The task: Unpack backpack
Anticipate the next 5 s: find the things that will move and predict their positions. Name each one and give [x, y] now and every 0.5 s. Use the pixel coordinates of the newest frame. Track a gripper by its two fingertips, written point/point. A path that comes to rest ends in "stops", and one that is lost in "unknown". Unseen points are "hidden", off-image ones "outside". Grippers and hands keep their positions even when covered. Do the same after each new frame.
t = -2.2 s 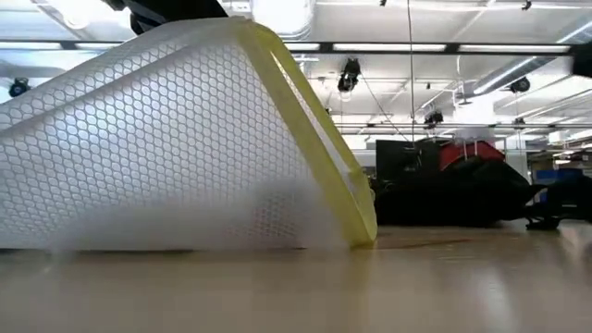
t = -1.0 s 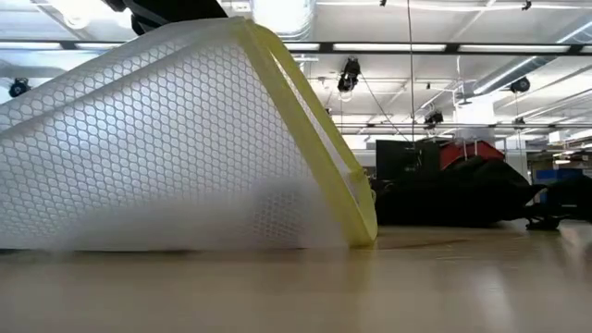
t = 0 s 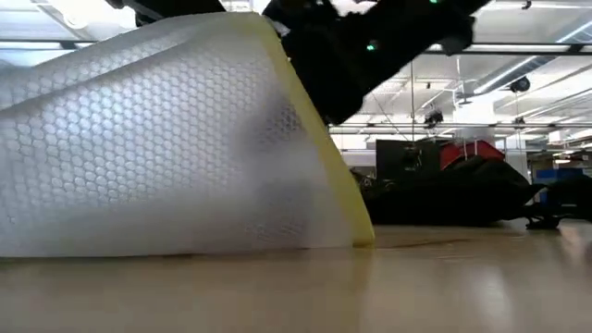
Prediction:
playing card box: [291, 180] [302, 198] [313, 216] [321, 228] [327, 231] stops
dark purple patterned item: hidden hidden hidden hidden hidden hidden hidden hidden [505, 128] [329, 159] [256, 186]
gray rectangular case: [130, 227] [121, 228] [112, 230] [108, 231] [110, 231] [111, 233] [119, 233] [128, 232] [134, 231] [134, 231] [129, 234]
left gripper: [233, 22]/[228, 28] outside outside outside outside outside outside outside [208, 5]/[204, 11] [208, 5]/[204, 11] outside
right gripper: [259, 153]/[287, 162] [259, 174]/[283, 181] [259, 195]/[280, 201] [259, 208]/[278, 213] outside outside outside outside outside [245, 162]/[273, 185] [313, 144]/[356, 161]

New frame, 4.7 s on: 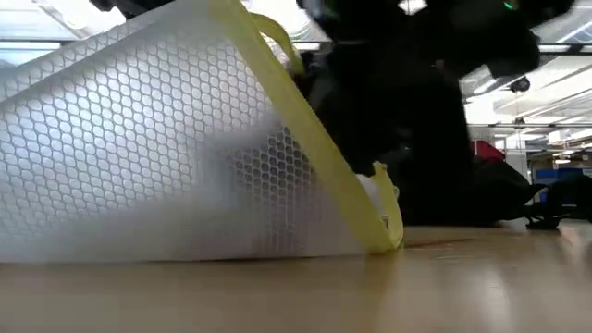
white mesh zipper pouch with yellow-green trim: [178, 148] [178, 146] [190, 209] [190, 211] [190, 221] [190, 226] [190, 228] [186, 232] [173, 233] [166, 224] [174, 213]
dark purple patterned item: [259, 171] [254, 196] [310, 195] [310, 195] hidden hidden hidden hidden hidden hidden hidden
left gripper: [208, 5]/[204, 11] outside outside [258, 43]/[255, 70] [269, 89]/[263, 109] [294, 120]/[286, 133] [313, 149]/[302, 158] [293, 192]/[270, 196] [292, 194]/[275, 196] [295, 160]/[288, 164] [295, 138]/[288, 142]
right gripper: [245, 162]/[273, 185] [359, 132]/[412, 145] [407, 183]/[421, 192] [355, 201]/[364, 204] [336, 193]/[349, 198] [346, 192]/[358, 199] [362, 197]/[372, 205] [336, 204]/[349, 211] [329, 211]/[344, 217] [319, 202]/[336, 211] [317, 167]/[382, 189]

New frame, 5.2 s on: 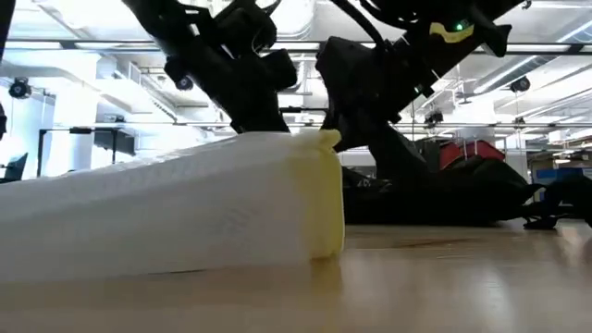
white mesh zipper pouch with yellow-green trim: [176, 212] [180, 209] [191, 202] [195, 196] [198, 190] [196, 180] [197, 180] [205, 195] [232, 181] [271, 147] [289, 124]
dark purple patterned item: hidden hidden [239, 211] [241, 212] [242, 210] [238, 205] [239, 204] [247, 210] [274, 196] [316, 168] [327, 152]
left gripper: [289, 143]/[282, 146] [279, 134]/[274, 138] [264, 96]/[259, 101] [254, 91]/[248, 95] [262, 90]/[257, 95] [256, 64]/[251, 70] [258, 51]/[249, 61] [272, 58]/[254, 75] [281, 46]/[261, 67] [286, 23]/[269, 44] [280, 5]/[265, 21]
right gripper: [319, 153]/[416, 180] [294, 132]/[413, 168] [275, 97]/[370, 128] [267, 80]/[362, 110] [268, 75]/[358, 93] [273, 68]/[361, 68] [279, 58]/[349, 49] [287, 40]/[311, 38] outside outside outside

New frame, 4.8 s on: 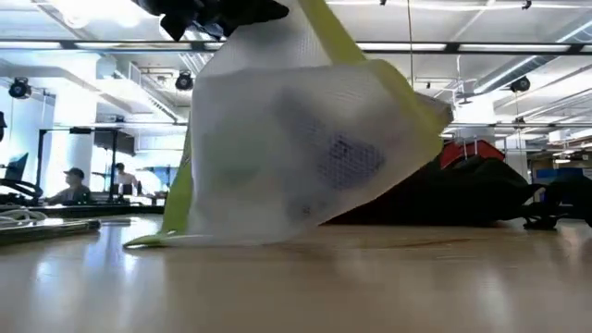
white mesh zipper pouch with yellow-green trim: [291, 130] [285, 118] [277, 117] [262, 117] [247, 117] stops
playing card box: [412, 122] [391, 122] [383, 148] [371, 151] [346, 153] [333, 155] [340, 163] [342, 166] [341, 162] [341, 156] [341, 149]
dark purple patterned item: [338, 153] [318, 152] [321, 157] [316, 159] [294, 163] [278, 166] [279, 175] [279, 178] [280, 174] [283, 168] [285, 162]
gray rectangular case: [236, 148] [238, 136] [233, 124] [219, 122] [204, 120] [199, 118] [202, 124] [202, 127] [200, 125] [200, 122] [199, 119]
round green item: [240, 157] [243, 148] [244, 149] [236, 153] [219, 156] [208, 157] [209, 164] [207, 166] [207, 165] [209, 162] [210, 159]
left gripper: [289, 10]/[273, 32] [273, 0]/[259, 11] outside outside outside outside outside outside outside outside outside
right gripper: outside outside outside outside [331, 6]/[336, 7] outside outside [327, 11]/[332, 14] [337, 23]/[343, 26] [357, 45]/[362, 48] [377, 67]/[382, 71]

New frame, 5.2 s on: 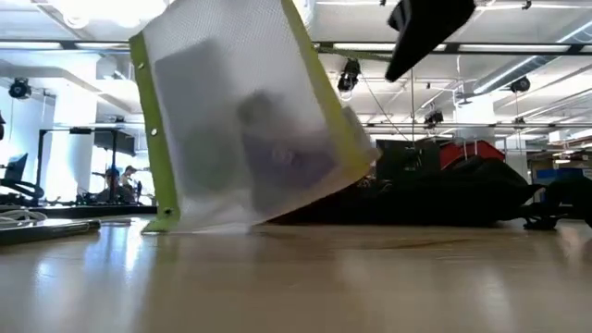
white mesh zipper pouch with yellow-green trim: [244, 116] [336, 73] [399, 109] [372, 125] [324, 142] [291, 139] [342, 116] [208, 74] [248, 109] [242, 109] [231, 104]
playing card box: [340, 146] [435, 39] [503, 68] [461, 84] [411, 102] [370, 130] hidden hidden [301, 162] [298, 166] [294, 154]
dark purple patterned item: [287, 159] [413, 72] [513, 110] [483, 122] [449, 120] hidden hidden hidden [264, 183] [255, 185] [249, 174]
gray rectangular case: [199, 117] [295, 82] [382, 140] [368, 166] [336, 175] [310, 162] hidden hidden [211, 120] [207, 118] [190, 111]
round green item: [211, 157] [339, 101] [443, 149] [431, 173] [405, 180] [384, 185] hidden hidden [205, 166] [201, 165] [187, 157]
left gripper: outside outside [313, 3]/[304, 8] [274, 28]/[267, 35] [230, 55]/[223, 62] [222, 22]/[215, 31] [240, 0]/[231, 7] outside outside outside outside
right gripper: [386, 77]/[391, 81] outside outside outside outside outside outside [327, 7]/[383, 11] [291, 14]/[305, 42] [291, 11]/[310, 19] [241, 31]/[278, 39]

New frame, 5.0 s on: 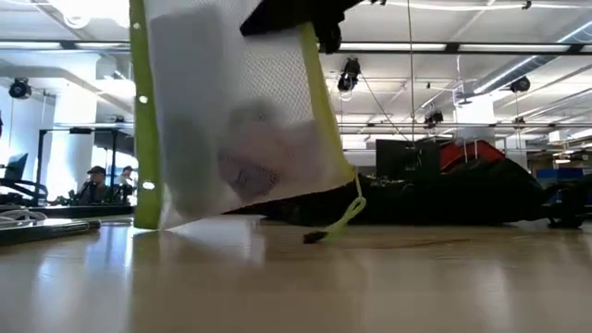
white mesh zipper pouch with yellow-green trim: [231, 104] [393, 102] [449, 102] [479, 102] [509, 102] [514, 104] [513, 99] [490, 63] [467, 28] hidden [282, 116]
black backpack: [409, 191] [409, 191] [408, 191] [406, 190] [405, 190] [406, 190] [395, 186] [334, 165] [273, 143] [283, 136] [324, 143]
playing card box: [294, 154] [469, 138] hidden hidden hidden hidden hidden hidden hidden hidden [384, 83]
dark purple patterned item: [249, 174] [408, 168] hidden hidden hidden hidden hidden hidden hidden hidden [363, 116]
gray rectangular case: [190, 111] [325, 115] [391, 116] [441, 116] [490, 116] [495, 121] [495, 119] [474, 87] [453, 56] hidden [227, 125]
round green item: [187, 157] [329, 151] [407, 150] [469, 150] [532, 150] [539, 151] [541, 147] [524, 120] [507, 93] hidden [254, 139]
left gripper: outside outside outside outside [289, 121]/[278, 113] [302, 142]/[282, 144] [307, 145]/[282, 155] [281, 75]/[265, 83] [254, 5]/[248, 11] [268, 0]/[259, 0] outside
right gripper: [241, 31]/[278, 39] [418, 18]/[429, 22] [483, 11]/[489, 15] [519, 7]/[526, 10] [556, 3]/[562, 6] [565, 8]/[572, 12] [573, 12]/[580, 17] outside outside outside [282, 6]/[291, 11]

